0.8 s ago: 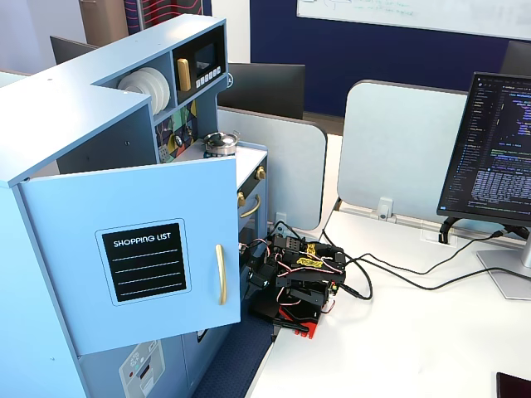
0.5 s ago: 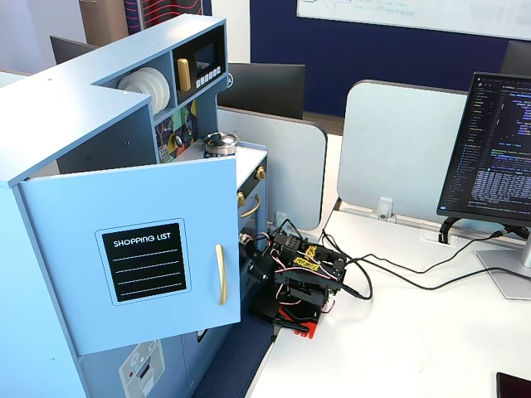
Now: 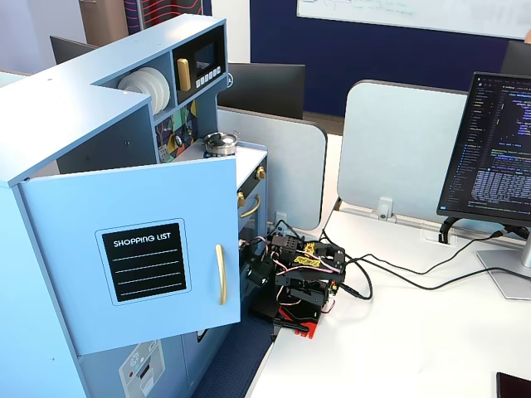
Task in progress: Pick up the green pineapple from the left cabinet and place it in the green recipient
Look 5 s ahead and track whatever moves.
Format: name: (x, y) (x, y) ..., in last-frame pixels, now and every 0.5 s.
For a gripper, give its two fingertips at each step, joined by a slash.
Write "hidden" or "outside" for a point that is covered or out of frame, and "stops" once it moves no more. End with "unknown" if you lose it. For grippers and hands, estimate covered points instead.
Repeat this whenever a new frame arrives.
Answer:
black robot gripper: (214, 279)/(212, 284) (204, 267)/(201, 274) (190, 251)/(183, 267) (173, 247)/(165, 269) (159, 250)/(149, 274) (147, 256)/(137, 279) (139, 260)/(130, 282) (133, 265)/(125, 284) (131, 269)/(124, 283) (147, 257)/(141, 271) (170, 226)/(163, 239)

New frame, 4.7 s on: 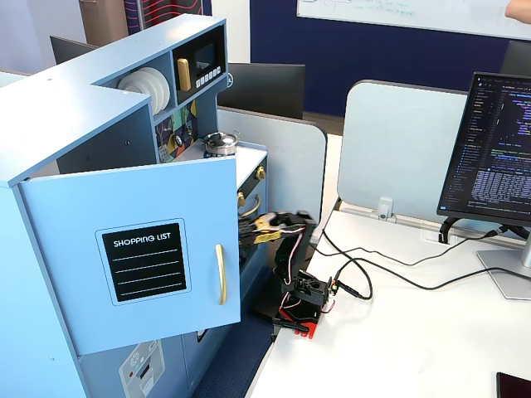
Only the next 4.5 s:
green toy pineapple: hidden hidden (200, 154) (188, 155) (168, 158) hidden hidden hidden hidden hidden
black robot gripper: (158, 250)/(153, 264) (178, 210)/(170, 222) (197, 169)/(187, 180) (193, 155)/(182, 164) (173, 157)/(163, 166) (168, 163)/(157, 177) (163, 160)/(159, 177) (195, 177)/(187, 191) (205, 231)/(202, 240) (211, 270)/(208, 276)

